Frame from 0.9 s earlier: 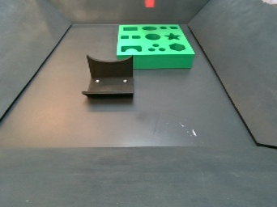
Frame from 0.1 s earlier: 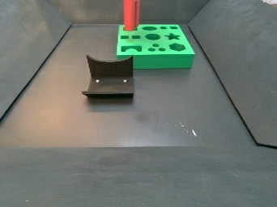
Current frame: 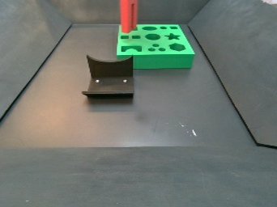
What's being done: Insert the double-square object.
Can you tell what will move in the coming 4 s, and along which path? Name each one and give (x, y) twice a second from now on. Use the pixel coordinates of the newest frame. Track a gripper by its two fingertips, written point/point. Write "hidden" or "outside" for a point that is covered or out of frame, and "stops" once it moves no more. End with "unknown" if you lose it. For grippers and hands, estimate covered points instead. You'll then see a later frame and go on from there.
red double-square peg: (129, 14) (124, 15) (125, 15) (129, 16) (133, 16) (133, 16) (131, 17) (133, 19) (137, 21)
green shape-hole board: (155, 46) (155, 46) (155, 46) (155, 46) (155, 46) (155, 46) (155, 46) (158, 46) (161, 46)
robot gripper: outside outside outside outside (140, 1)/(139, 0) (139, 1)/(138, 0) (137, 2)/(136, 0) (139, 6)/(139, 4) (143, 10)/(142, 7)

